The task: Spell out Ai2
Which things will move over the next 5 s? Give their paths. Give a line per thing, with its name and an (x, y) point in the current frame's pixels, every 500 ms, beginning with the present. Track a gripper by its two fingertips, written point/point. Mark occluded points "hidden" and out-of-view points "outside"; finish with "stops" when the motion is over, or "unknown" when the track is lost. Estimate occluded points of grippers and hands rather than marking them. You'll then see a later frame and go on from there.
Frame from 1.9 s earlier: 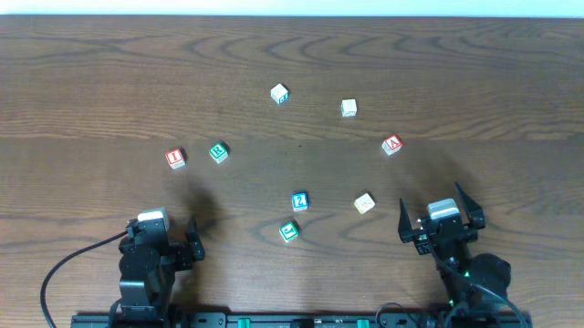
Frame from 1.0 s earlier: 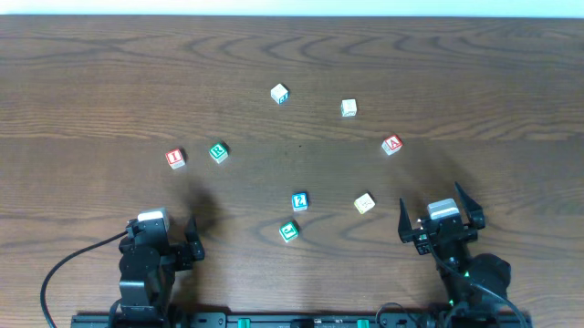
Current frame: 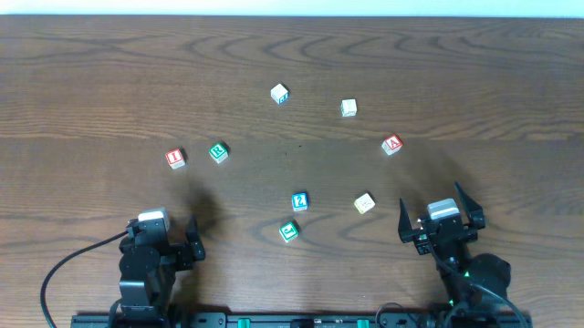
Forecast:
red letter I block: (175, 159) (175, 159) (175, 159) (175, 159) (175, 159) (175, 159) (175, 159) (175, 159) (176, 159) (172, 142) hidden
robot's left gripper: (149, 224)/(192, 219) (151, 209)/(196, 205) (147, 180)/(193, 174) (144, 166)/(186, 154) (164, 163)/(200, 149) (155, 158)/(192, 144) (157, 162)/(192, 148) (166, 164)/(187, 156) (171, 162)/(182, 158) (167, 144)/(178, 139) (266, 109)/(277, 111)

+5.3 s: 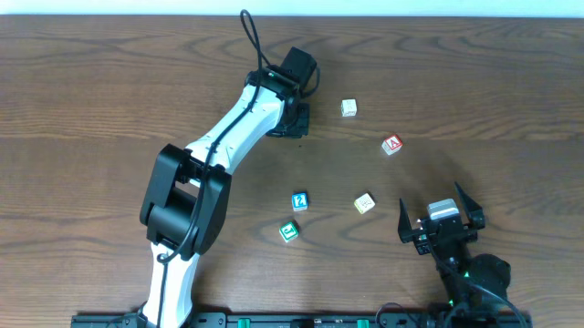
robot's left gripper: (283, 129)/(294, 129) (301, 140)/(311, 140) (293, 138)/(304, 138) (295, 146)/(306, 146) (298, 145)/(309, 146) (294, 146)/(312, 146) (292, 147)/(310, 148) (284, 111)/(309, 110) (287, 118)/(318, 118) (286, 151)/(314, 154) (271, 176)/(307, 178)

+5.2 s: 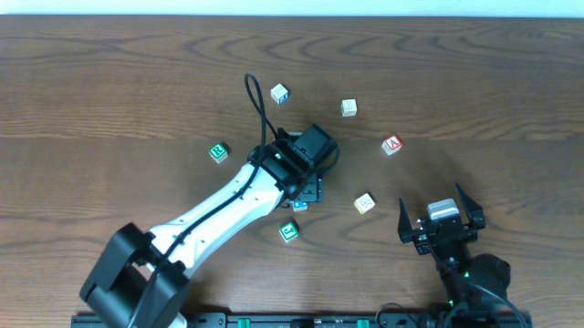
robot's left gripper: (276, 186)/(312, 188) (286, 209)/(318, 207) (292, 210)/(312, 208) (293, 206)/(307, 204) (293, 201)/(304, 200) (303, 133)/(314, 134) (309, 132)/(319, 134) (315, 140)/(325, 141) stops

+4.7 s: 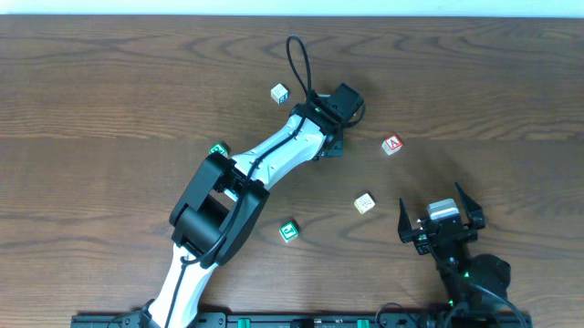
robot's left gripper: (312, 143)/(323, 144) (312, 143)/(324, 143) (311, 142)/(325, 143) (308, 132)/(325, 133) (309, 99)/(326, 101) (247, 91)/(249, 91) (202, 177)/(213, 176) (188, 185)/(221, 181) (200, 170)/(235, 164) (184, 151)/(218, 140) (191, 149)/(224, 139)
robot's right gripper: (402, 200)/(452, 184) (402, 200)/(452, 184) (402, 200)/(452, 184) (402, 200)/(452, 184) (402, 200)/(452, 184) (402, 200)/(452, 184) (402, 200)/(452, 184) (382, 203)/(427, 179) (383, 209)/(406, 186) (381, 153)/(414, 147) (390, 126)/(430, 111)

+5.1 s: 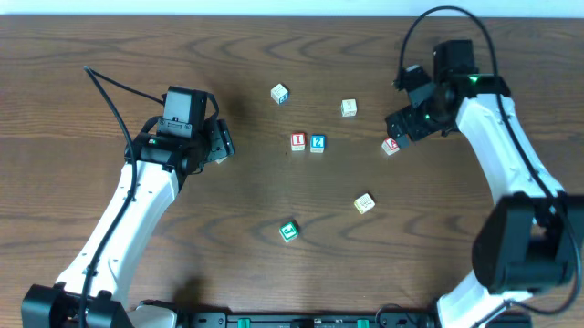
red letter A block: (391, 145) hidden hidden hidden (391, 146) (375, 138) hidden hidden hidden hidden hidden
robot's left gripper: (192, 146)/(224, 137) (192, 145)/(224, 136) (191, 147)/(224, 137) (191, 147)/(224, 137) (191, 147)/(224, 137) (172, 160)/(205, 149) (142, 170)/(174, 154) stops
robot's right gripper: (390, 135)/(428, 115) (382, 155)/(413, 135) (381, 148)/(404, 130) (384, 151)/(398, 140) (387, 149)/(396, 142) (367, 136)/(376, 132) (281, 123)/(291, 119) (266, 154)/(276, 154) (276, 143)/(286, 143) stops

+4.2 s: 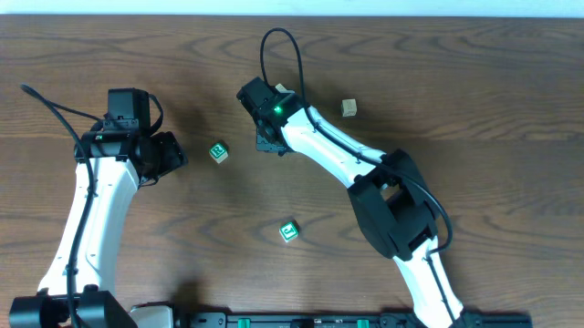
robot's left gripper: (142, 172)/(174, 156) (142, 172)/(174, 156) (142, 172)/(174, 155) (142, 171)/(174, 155) (142, 172)/(174, 155) (142, 171)/(174, 155) (207, 141)/(207, 140) (249, 136)/(249, 136) (257, 131)/(258, 130) (261, 134)/(261, 134) (262, 135)/(263, 135)
robot's right gripper: (277, 142)/(287, 142) (277, 140)/(287, 140) (276, 140)/(286, 140) (271, 140)/(291, 140) (269, 139)/(292, 139) (268, 117)/(291, 116) (322, 101)/(322, 101) (348, 106)/(348, 106) (340, 143)/(340, 143) (339, 140)/(339, 140) (333, 137)/(333, 137)

